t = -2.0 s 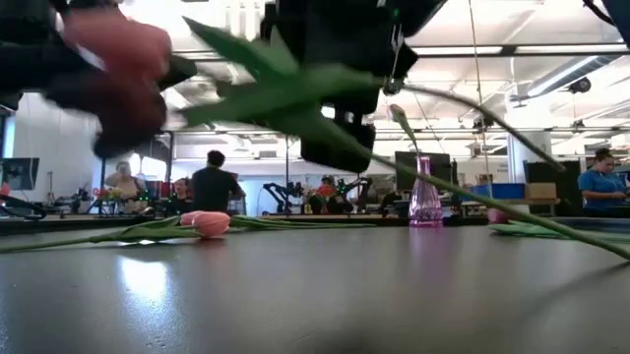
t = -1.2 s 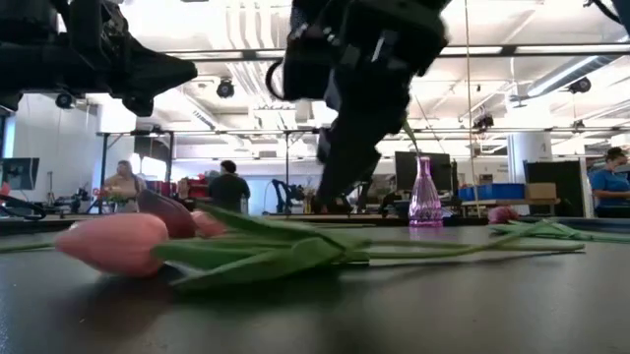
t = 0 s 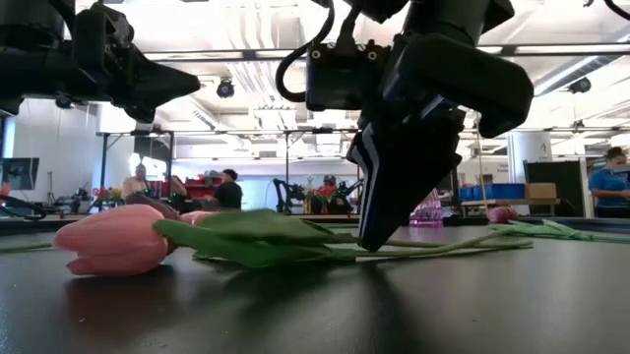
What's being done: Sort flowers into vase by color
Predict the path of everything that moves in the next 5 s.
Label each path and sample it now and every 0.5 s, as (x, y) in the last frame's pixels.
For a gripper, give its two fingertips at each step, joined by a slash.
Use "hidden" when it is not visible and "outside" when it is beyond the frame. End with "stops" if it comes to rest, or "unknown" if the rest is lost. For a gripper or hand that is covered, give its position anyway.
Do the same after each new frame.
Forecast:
pink tulip: (271, 241) (300, 195) (330, 208) (340, 220) (350, 231) (354, 235) (352, 235) (345, 234) stops
dark purple tulip: (300, 239) (349, 251) (345, 236) (342, 241) (340, 247) (334, 245) (318, 190) (358, 22) (399, 10) (415, 34) (409, 71)
right gripper: (370, 251)/(361, 245) (344, 206)/(338, 203) (363, 216)/(357, 212) (326, 222)/(330, 219) (288, 229)/(302, 225) (266, 262)/(279, 248) (285, 195)/(294, 190) (329, 12)/(337, 9) (389, 0)/(396, 0) (411, 12)/(418, 12) (404, 52)/(411, 52)

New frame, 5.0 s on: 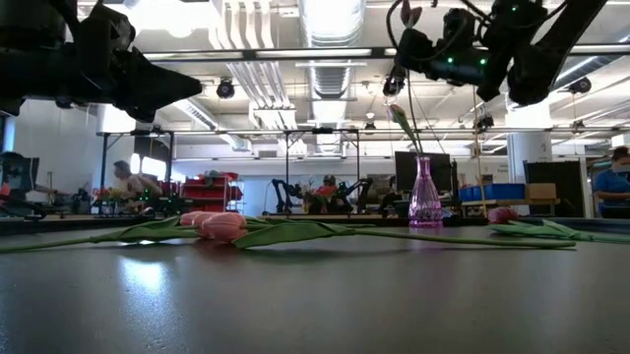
dark purple tulip: (409, 71) (408, 82) (414, 88) (413, 106) (425, 104) (431, 111) (428, 130) (427, 139) stops
purple glass vase: (425, 196) (425, 196) (427, 196) (440, 196) (443, 196) stops
mauve tulip: (414, 148) (414, 148) (416, 148) (428, 148) stops
left gripper: (202, 88)/(200, 84) (202, 88)/(200, 84) (202, 88)/(200, 84) (202, 88)/(200, 84) (202, 88)/(200, 83) (203, 87)/(201, 82) (204, 88)/(202, 83) (209, 106)/(208, 101) (212, 129)/(214, 125) (217, 167)/(221, 165) (221, 202)/(228, 199)
right gripper: (404, 52)/(411, 52) (400, 61)/(408, 61) (405, 72)/(412, 72) (399, 86)/(408, 86) (411, 80)/(421, 80) (415, 84)/(430, 84) (408, 81)/(432, 82) (421, 56)/(437, 59) (416, 74)/(423, 73) (410, 78)/(414, 75) (409, 78)/(412, 75)

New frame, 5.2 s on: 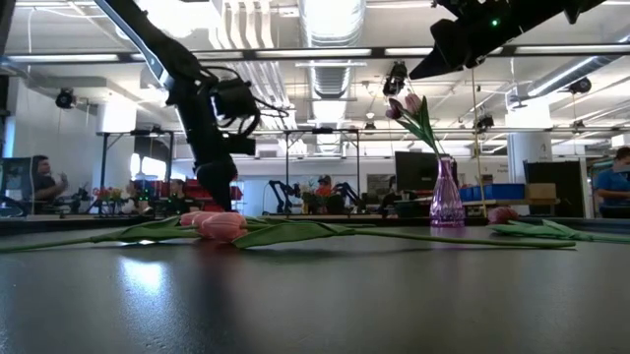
red tulip: (264, 222) (261, 219) (251, 201) (233, 135) (253, 89) (278, 85) (276, 75) (279, 62) (283, 56) (288, 50) (293, 51)
left gripper: (222, 215)/(231, 211) (211, 221)/(221, 218) (198, 202)/(208, 198) (188, 143)/(199, 136) (205, 90)/(217, 82) (233, 85)/(246, 77) (237, 63)/(250, 55) (234, 54)/(247, 45) (235, 48)/(250, 35) (235, 42)/(252, 25) (232, 36)/(249, 13)
right gripper: (409, 78)/(412, 75) (409, 78)/(412, 76) (409, 76)/(412, 73) (402, 67)/(403, 63) (367, 69)/(368, 60) (310, 74)/(315, 51) (291, 81)/(294, 53) (292, 74)/(294, 53) (293, 68)/(295, 52) (294, 61)/(296, 51) (296, 63)/(298, 55)

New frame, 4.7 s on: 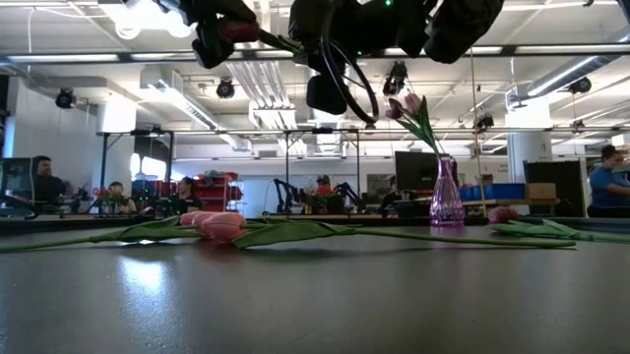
red tulip: (290, 48) (298, 58) (320, 58) (323, 46) (315, 39) (309, 35) (294, 29) (241, 19) (187, 8) (127, 11) (125, 13)
left gripper: (235, 39)/(253, 21) (236, 30)/(242, 8) (236, 31)/(229, 13) (253, 41)/(248, 26) (280, 43)/(276, 31) (303, 39)/(299, 31) (310, 32)/(306, 28) (258, 16)/(253, 14) (205, 0)/(200, 0) (164, 0)/(159, 0) (156, 0)/(151, 0)
right gripper: (294, 59)/(296, 51) (298, 71)/(301, 63) (308, 65)/(311, 59) (306, 43)/(308, 38) (299, 28)/(301, 23) (295, 18)/(297, 13) (293, 11)/(295, 5) (297, 15)/(298, 8) (300, 20)/(300, 11) (285, 4)/(285, 2) outside

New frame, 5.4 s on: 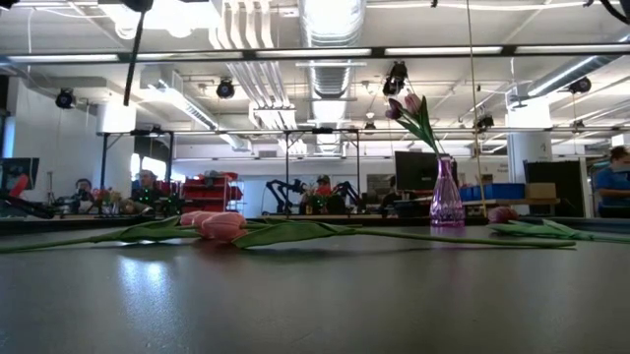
left gripper: (159, 0)/(155, 0) outside outside outside outside outside outside outside outside outside (43, 10)/(39, 3)

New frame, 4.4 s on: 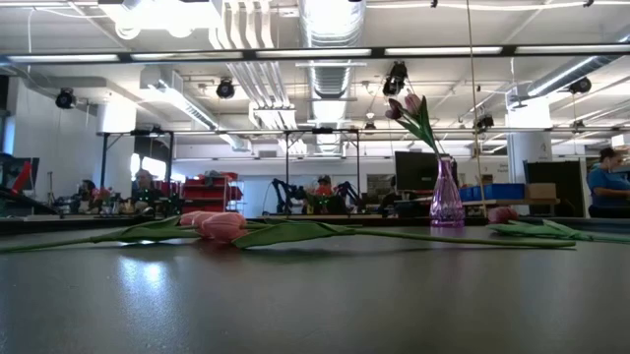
pink tulip: (345, 234) (345, 234) (345, 234) (345, 234) (345, 234) (345, 234) (340, 193) (334, 141) (340, 92) (391, 57) (443, 22)
left gripper: outside outside (57, 17)/(53, 10) (96, 37)/(93, 31) (137, 64)/(134, 58) (161, 70)/(158, 65) (166, 73)/(163, 68) stops
right gripper: outside outside (316, 105)/(312, 100) (309, 153)/(303, 146) (317, 155)/(309, 148) (304, 182)/(298, 175) (300, 158)/(294, 152) (299, 122)/(293, 117) (298, 93)/(291, 88) outside outside

